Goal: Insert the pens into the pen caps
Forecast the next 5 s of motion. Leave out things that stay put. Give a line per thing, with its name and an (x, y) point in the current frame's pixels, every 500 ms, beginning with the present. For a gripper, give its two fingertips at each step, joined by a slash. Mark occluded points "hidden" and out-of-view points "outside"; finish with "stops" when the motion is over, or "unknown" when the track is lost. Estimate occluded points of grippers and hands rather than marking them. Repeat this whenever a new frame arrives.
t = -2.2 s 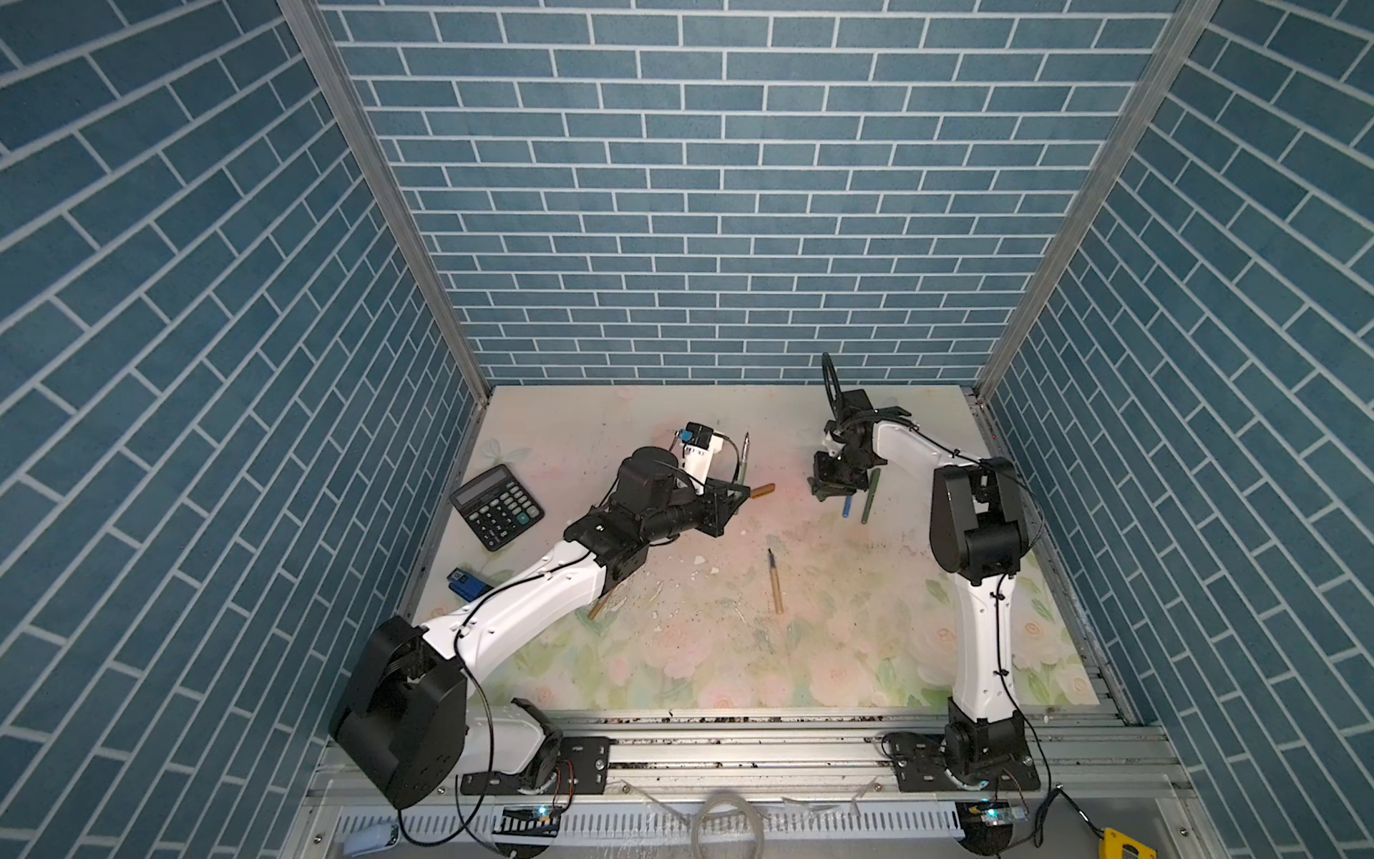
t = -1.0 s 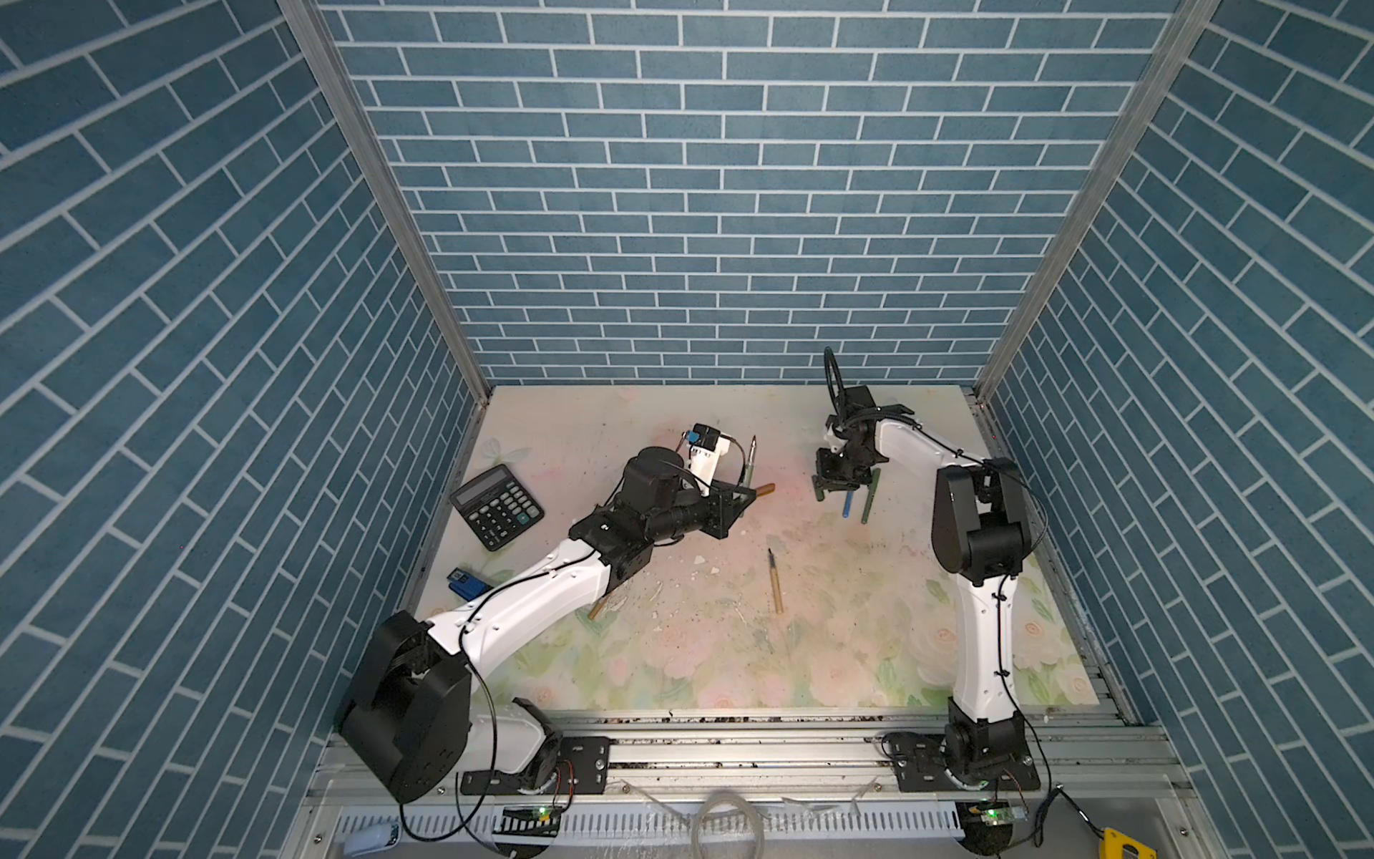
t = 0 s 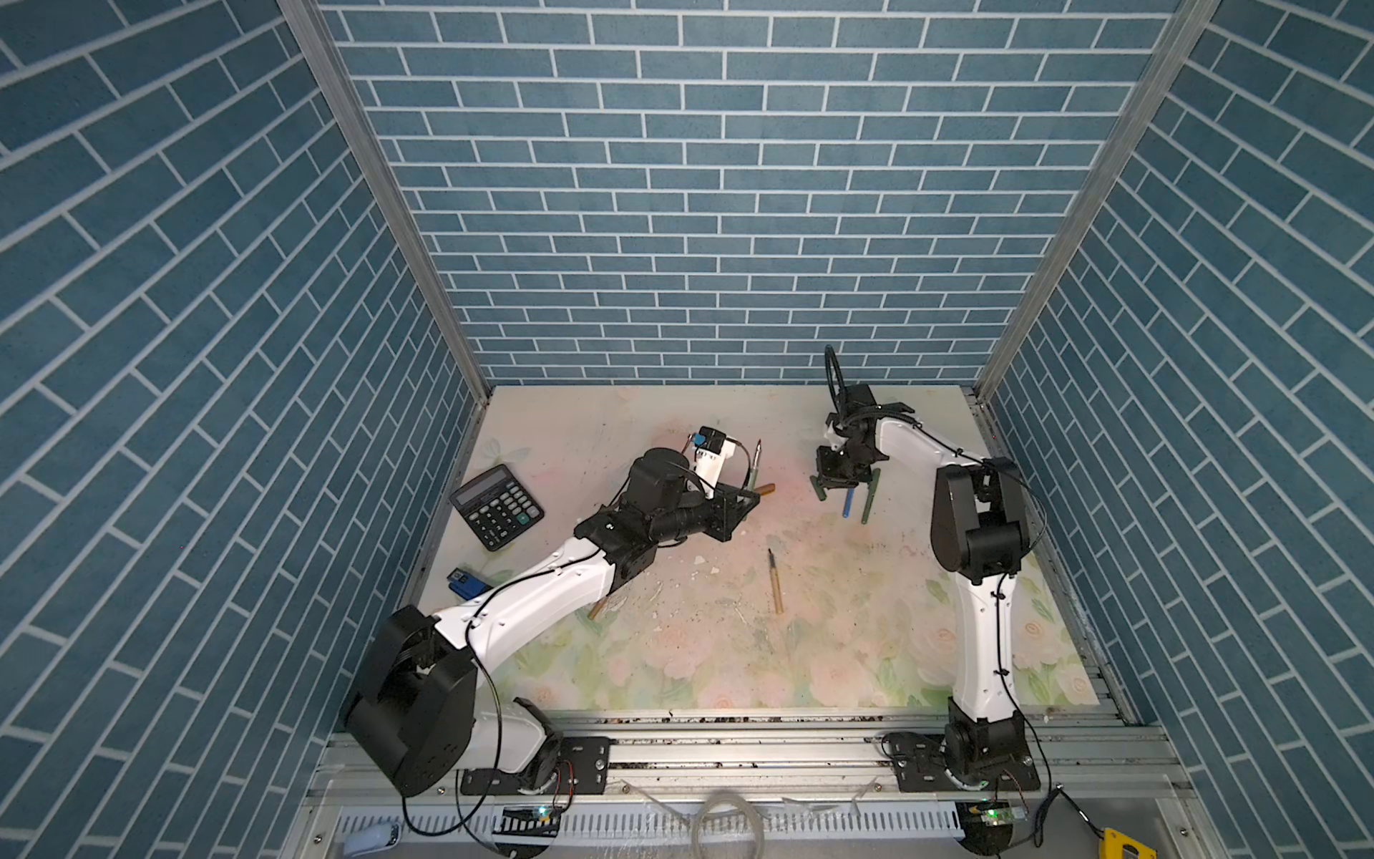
green pen cap: (818, 487) (820, 487) (820, 486) (813, 463) (798, 443) (785, 412) (773, 402) (766, 407) (764, 410) (762, 414) (756, 432)
robot's right gripper: (819, 484)/(827, 485) (812, 487)/(820, 487) (812, 488)/(817, 488) (809, 469)/(814, 469) (794, 447)/(799, 447) (778, 418)/(783, 417) (770, 397)/(773, 396) (762, 408)/(766, 407) (760, 410)/(763, 410) (759, 416)/(762, 416) (753, 433)/(756, 432)

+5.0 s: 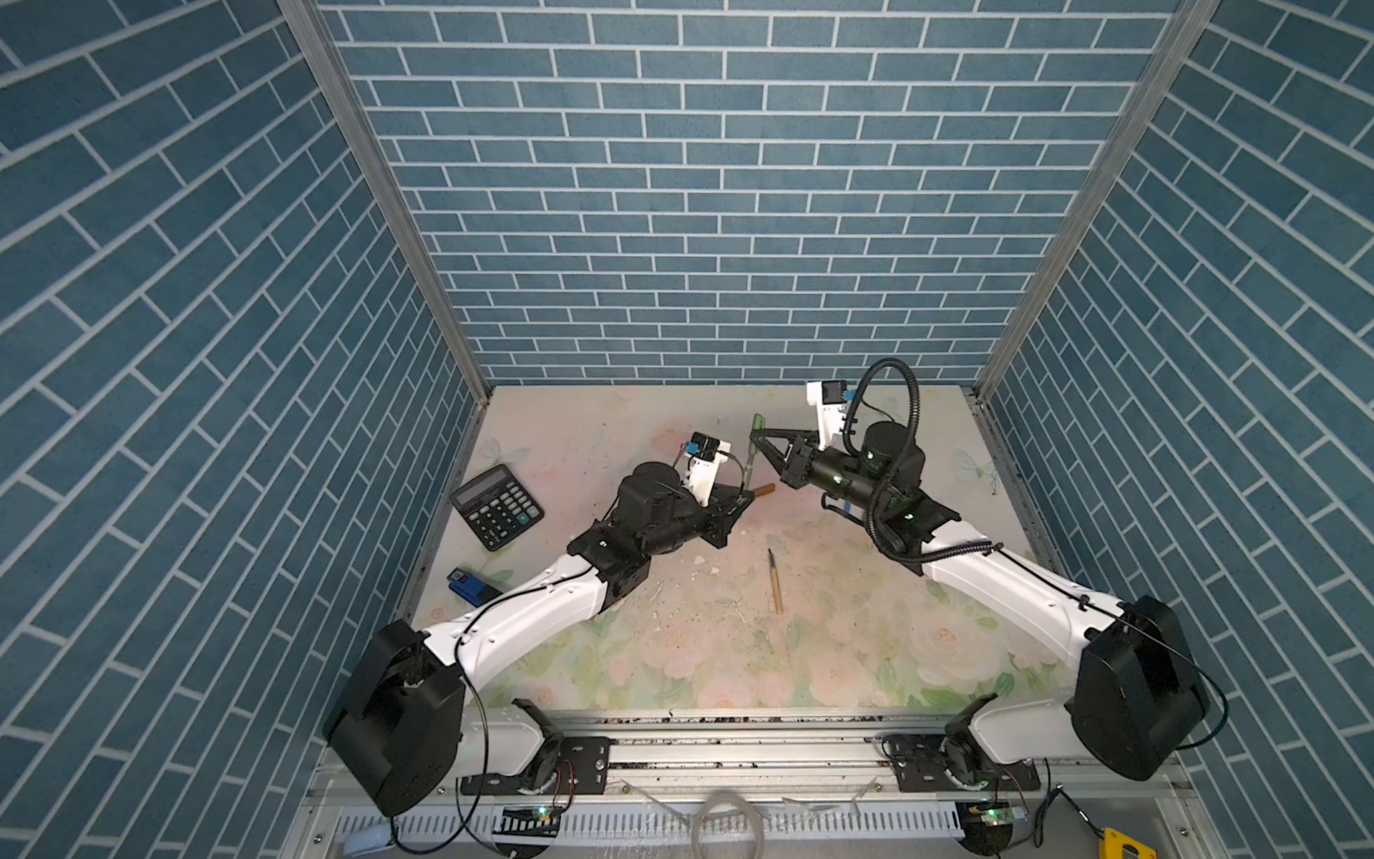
green pen: (749, 470) (741, 468) (732, 462) (728, 456) (730, 460) (731, 467) (732, 475) (718, 478) (709, 481) (703, 485) (695, 476)
green pen cap: (756, 432) (747, 434) (735, 432) (731, 429) (733, 432) (735, 439) (736, 447) (721, 451) (711, 456) (705, 460) (696, 451)
robot's left gripper: (749, 493)/(753, 496) (741, 490)/(746, 493) (736, 491)/(740, 493) (732, 476)/(736, 478) (738, 480)/(742, 483) (740, 481)/(744, 484) (735, 487)/(739, 489) (720, 491)/(725, 494) (707, 495)/(711, 497) stops
robot's right gripper: (753, 433)/(756, 432) (743, 436)/(745, 436) (735, 447)/(737, 446) (725, 463)/(737, 458) (745, 413)/(760, 407) (736, 417)/(744, 414) (731, 427)/(734, 426) (718, 437)/(721, 435) (706, 444)/(709, 442) stops

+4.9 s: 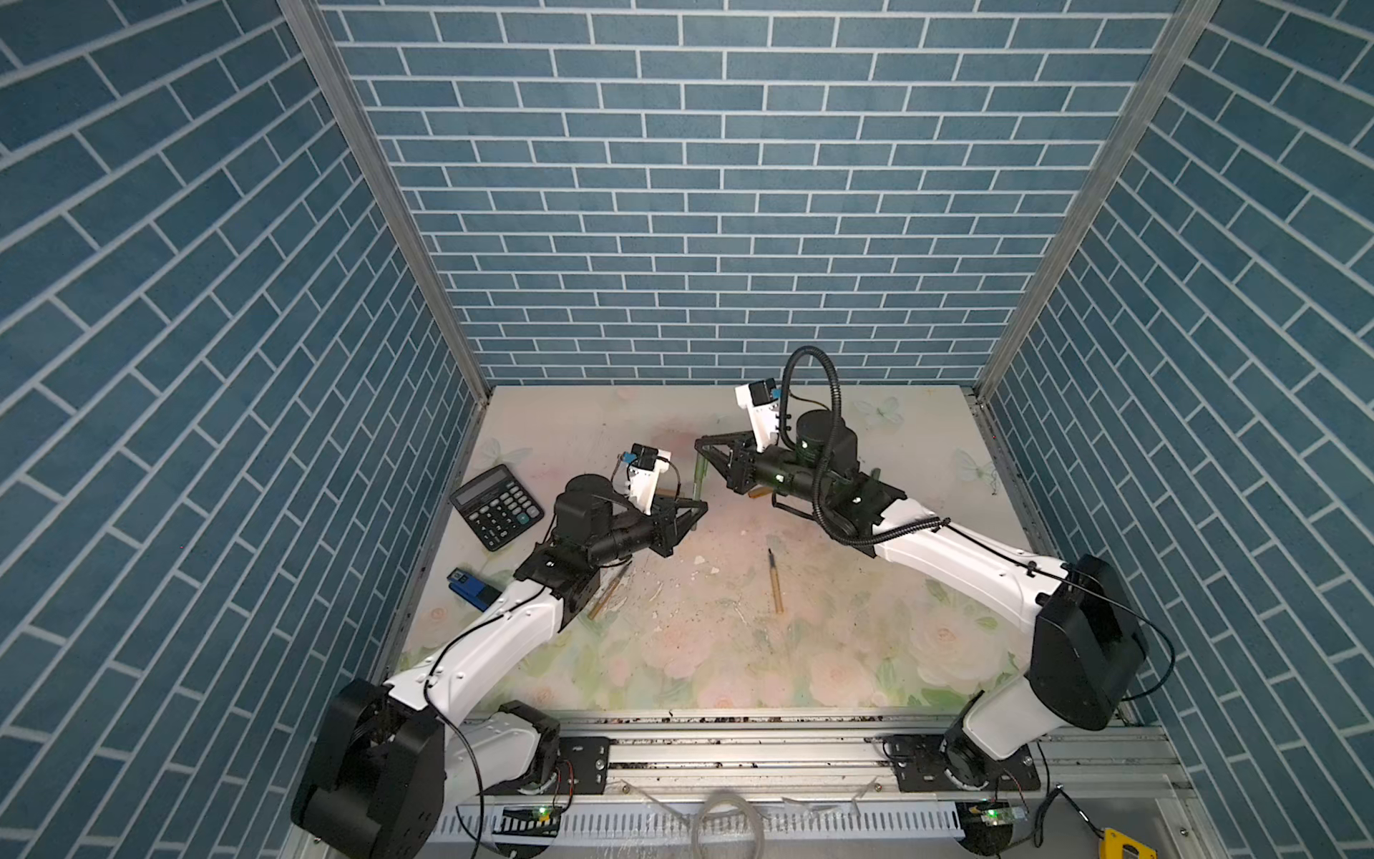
green pen: (698, 487) (685, 429) (711, 434) (709, 434) (733, 416) (789, 425) (817, 487) (823, 498) (832, 498) stops
green pen cap: (700, 464) (681, 402) (708, 406) (708, 406) (738, 384) (798, 390) (822, 459) (822, 475) hidden (839, 481) hidden
robot's left gripper: (700, 501)/(703, 502) (696, 445)/(700, 446) (718, 453)/(722, 455) (719, 456)/(723, 458) (710, 453)/(735, 465) (648, 446)/(690, 442) (629, 464)/(670, 453) (637, 462)/(677, 451) (640, 458)/(679, 448) (634, 457)/(673, 446) (600, 468)/(644, 459)
robot's right gripper: (696, 450)/(699, 448) (714, 444)/(735, 434) (713, 434)/(730, 424) (702, 444)/(707, 440) (706, 433)/(709, 431) (807, 392)/(811, 392) (815, 490)/(819, 491) (824, 490)/(828, 491) (829, 488)/(840, 491) (833, 475)/(847, 479) (809, 483)/(823, 485)

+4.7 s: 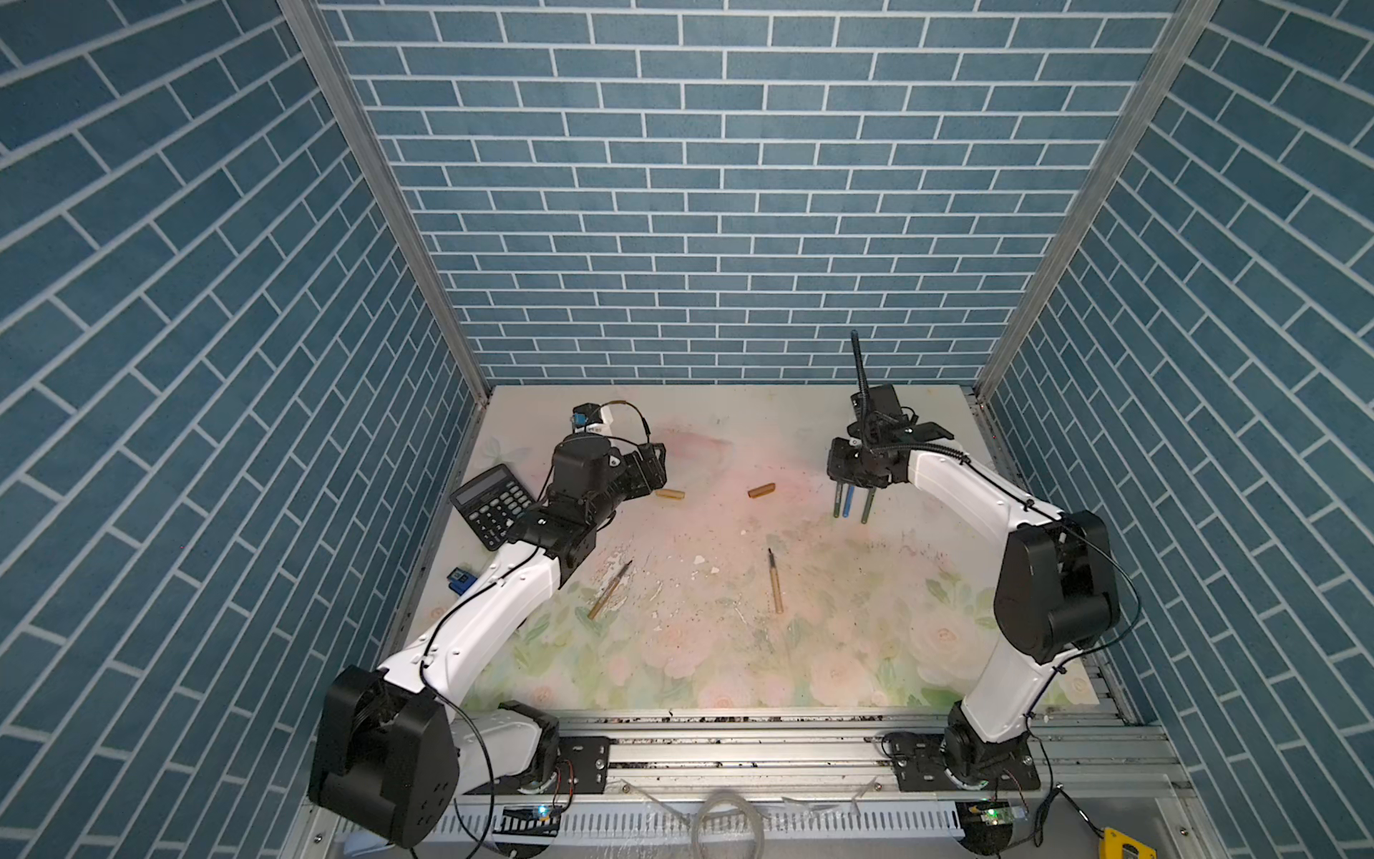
orange pen: (610, 591) (610, 591) (610, 591) (610, 591) (613, 589) (616, 586) hidden (738, 491) (755, 480) (760, 476) (767, 472)
robot's left gripper: (623, 459)/(663, 448) (582, 500)/(628, 493) (590, 593)/(620, 587) (593, 598)/(618, 595) (606, 601)/(619, 600) (613, 600)/(618, 600) (662, 556)/(668, 557) (748, 493)/(753, 496) (753, 489)/(758, 492) (756, 491)/(760, 494) (749, 492)/(771, 507)
robot's right gripper: (828, 469)/(842, 473) (812, 490)/(826, 492) (807, 491)/(819, 493) (805, 486)/(817, 488) (806, 488)/(818, 489) (805, 487)/(817, 489) (794, 485)/(809, 487) (780, 475)/(794, 474) (756, 481)/(769, 480) (755, 467)/(758, 467) (758, 463)/(761, 463)

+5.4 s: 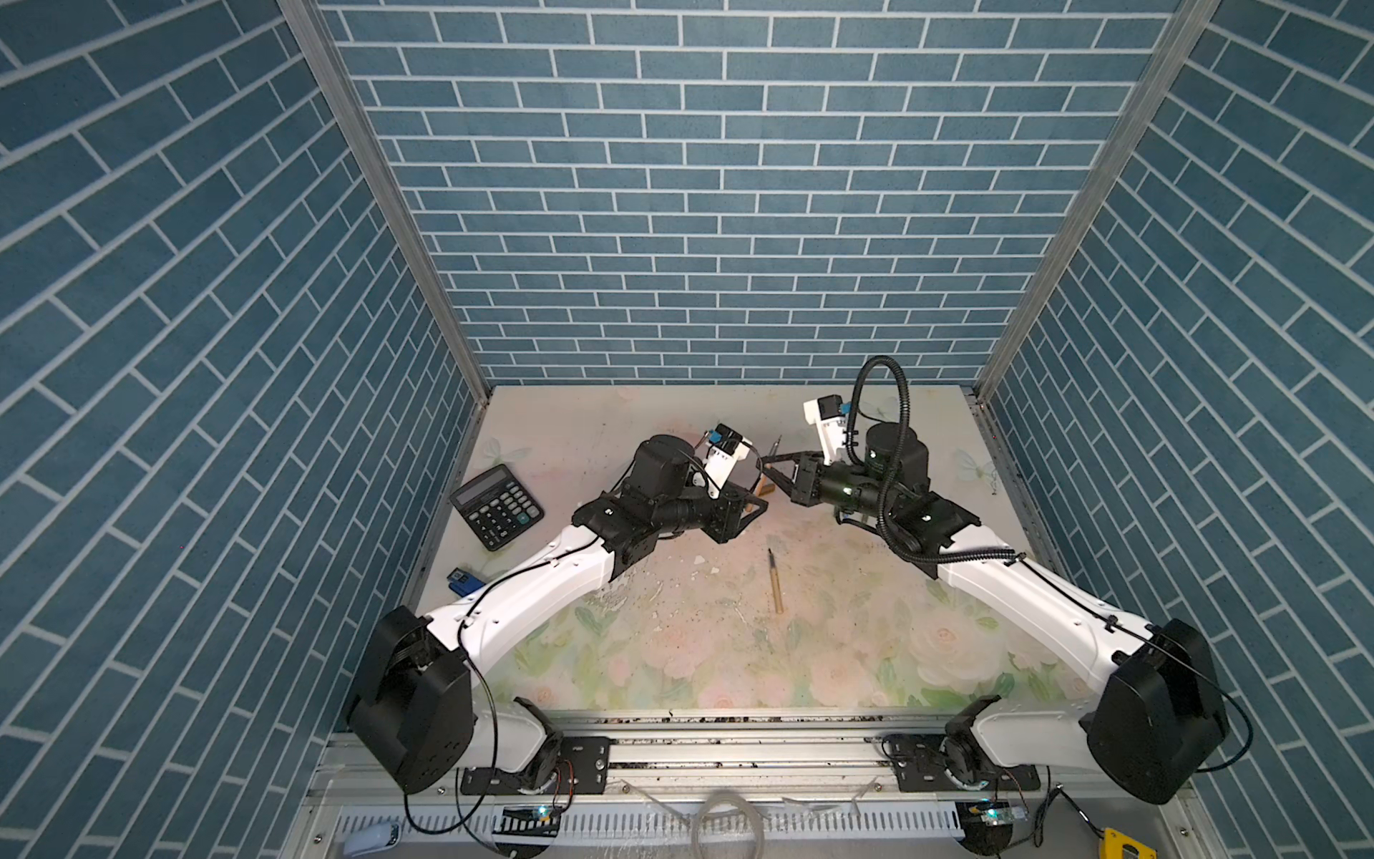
orange pen: (769, 470) (758, 477) (739, 464) (693, 447) (700, 449) (700, 449) (702, 451) (706, 453) stops
robot's left gripper: (752, 496)/(767, 507) (757, 495)/(762, 499) (739, 485)/(744, 487) (698, 464)/(704, 466) (706, 467)/(712, 468) (706, 466)/(712, 468) (708, 469)/(714, 470) (712, 472)/(718, 473) stops
robot's right gripper: (759, 462)/(762, 462) (751, 468)/(754, 468) (756, 468)/(766, 468) (759, 475)/(785, 477) (756, 478)/(783, 480) (759, 496)/(783, 495) (763, 502)/(782, 500) (772, 484)/(779, 484) (766, 494)/(776, 494) stops

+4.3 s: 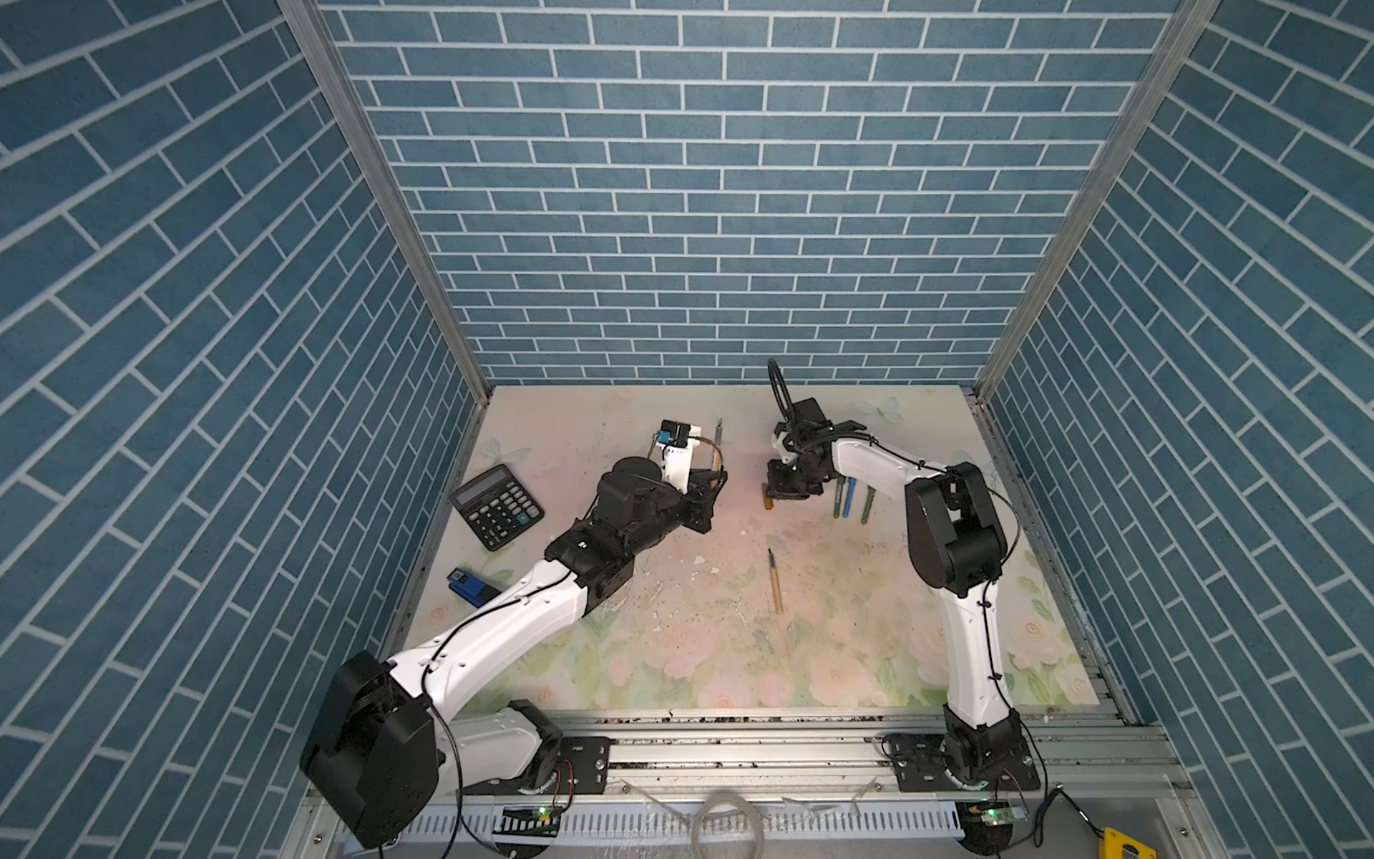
orange pen cap: (766, 496) (766, 496) (766, 496) (766, 463) (766, 430) (759, 407) (751, 392) (748, 397) (743, 408) (738, 420) (735, 433)
robot's right gripper: (766, 495)/(775, 495) (761, 495)/(768, 495) (759, 495)/(764, 495) (771, 465)/(776, 465) (770, 428)/(774, 427) (765, 385)/(769, 384) (749, 389)/(752, 388) (746, 394)/(749, 393) (742, 408)/(745, 407) (737, 420)/(740, 419) (731, 434)/(734, 433)

